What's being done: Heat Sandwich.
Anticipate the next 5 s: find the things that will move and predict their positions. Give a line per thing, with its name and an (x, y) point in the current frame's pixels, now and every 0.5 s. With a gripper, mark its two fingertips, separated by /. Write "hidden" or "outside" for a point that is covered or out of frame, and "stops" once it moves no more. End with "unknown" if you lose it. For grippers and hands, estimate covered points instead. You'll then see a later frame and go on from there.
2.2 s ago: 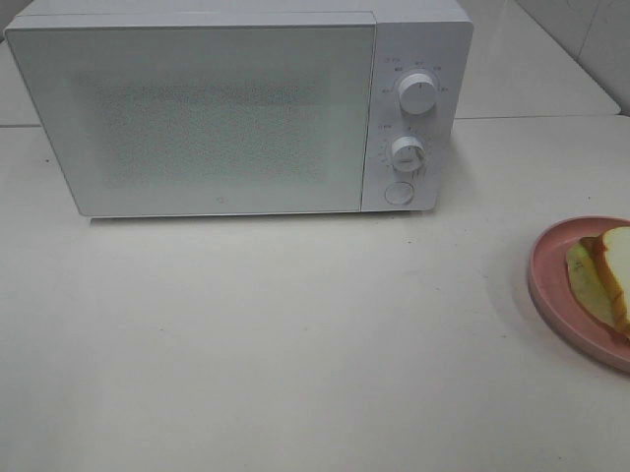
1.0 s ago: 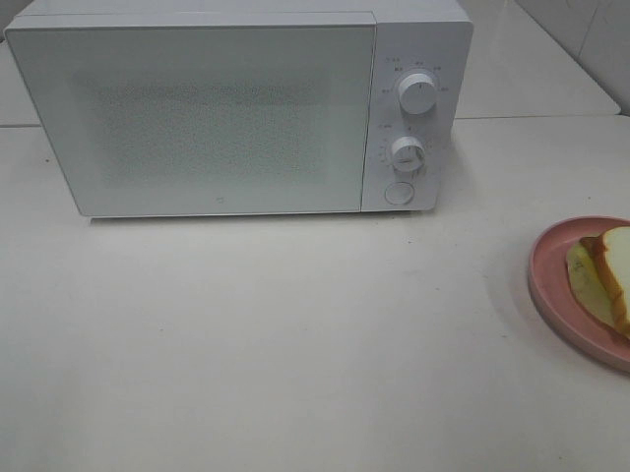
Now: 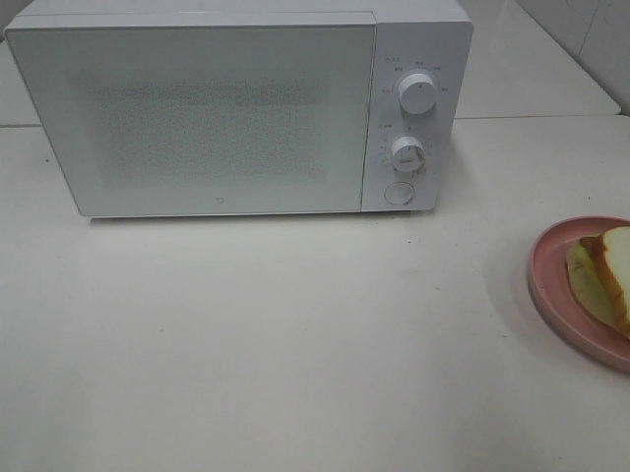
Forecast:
black robot gripper: outside outside (576, 88)/(591, 87) (485, 124)/(502, 123) (429, 168)/(441, 169) (414, 192)/(424, 195) (422, 181)/(431, 186) (434, 175)/(437, 185) (430, 184)/(432, 194) (425, 194)/(426, 202) (420, 201)/(421, 208)

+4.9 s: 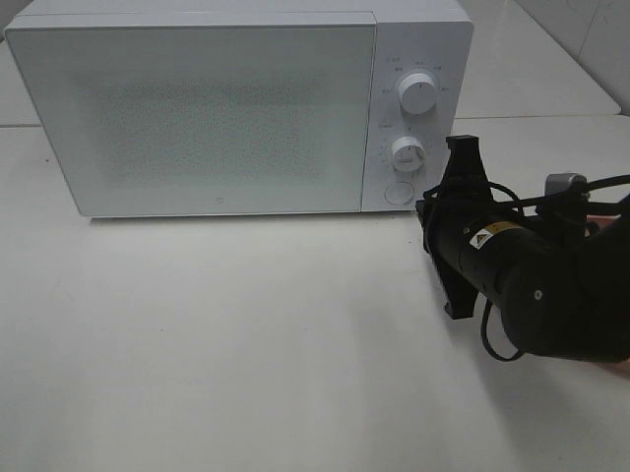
white microwave door: (202, 120) (202, 120) (202, 120) (202, 120) (202, 120) (202, 120) (176, 153) (132, 207) (114, 223) (99, 232) (96, 234)
black robot gripper: (421, 202)/(422, 209) (413, 197)/(414, 204) (405, 192)/(405, 199) (400, 191)/(400, 198) (398, 189)/(398, 196) (396, 188)/(396, 195) (395, 189)/(395, 196) (395, 190)/(395, 197) (390, 186)/(391, 193) (385, 182)/(386, 190) (384, 211)/(388, 217)

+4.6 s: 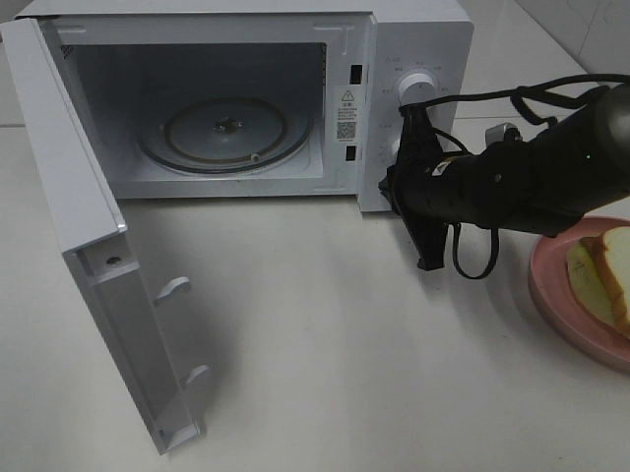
black robot gripper: (384, 181)/(385, 189) (384, 218)/(388, 224) (416, 261)/(422, 265) (431, 296)/(489, 280) (450, 306)/(549, 280) (494, 295)/(594, 274) (504, 302)/(597, 281) (495, 318)/(581, 296) (496, 329)/(574, 308) (530, 320)/(558, 306) (545, 316)/(559, 305)

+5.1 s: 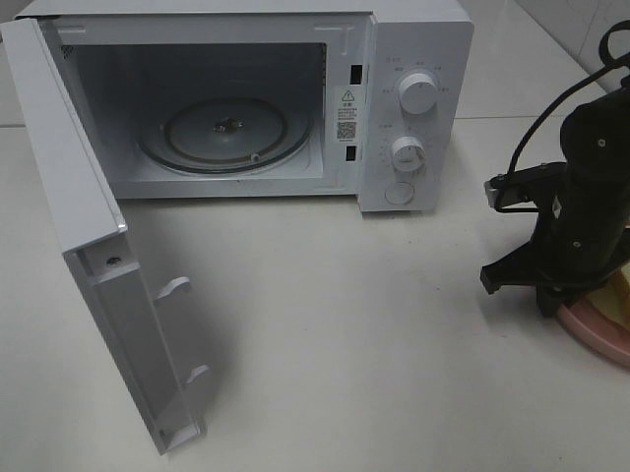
pink plate with sandwich: (624, 289) (627, 286) (628, 285) hidden hidden hidden (522, 290) (470, 284) (424, 272) (390, 257) (358, 244)
black robot gripper: (546, 316)/(560, 305) (560, 316)/(573, 305) (572, 319)/(585, 307) (588, 339)/(601, 327) (587, 338)/(598, 325) (572, 314)/(580, 300) (556, 290)/(561, 275) (506, 256)/(511, 236) (464, 234)/(467, 214) (431, 219)/(432, 200) (405, 202)/(406, 184)

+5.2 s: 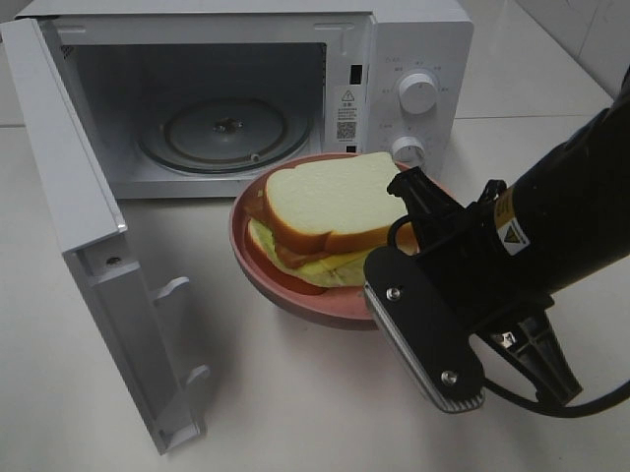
pink plate with sandwich: (345, 239) (336, 242) (298, 222) (252, 205) (227, 188) (210, 172) (200, 160) (206, 148) (219, 133) (231, 123) (235, 126)
black robot gripper: (396, 197)/(398, 178) (386, 202)/(388, 184) (342, 180)/(344, 163) (292, 162)/(294, 145) (264, 146)/(266, 130) (243, 130)/(245, 114) (226, 117)/(228, 102) (226, 106)/(228, 91) (235, 96)/(237, 82) (243, 87)/(245, 72) (250, 91)/(248, 67)

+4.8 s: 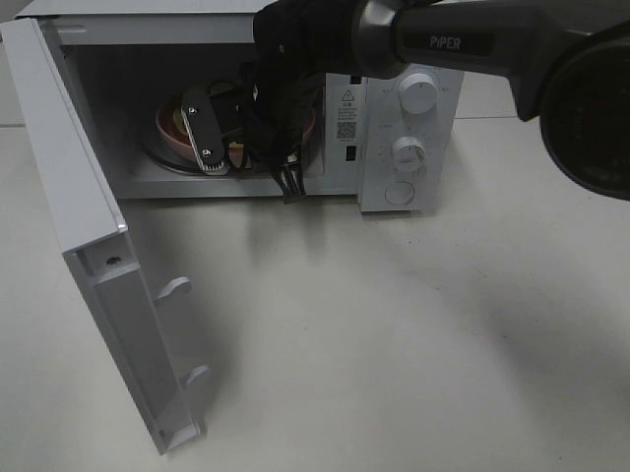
black robot gripper: (246, 84)/(247, 69) (255, 103)/(249, 64) (259, 113)/(254, 59) (269, 119)/(266, 60) (280, 124)/(277, 61) (299, 136)/(301, 63) (337, 163)/(356, 69) (380, 210)/(416, 102) (414, 269)/(453, 171) (453, 318)/(497, 229) (560, 359)/(592, 262)

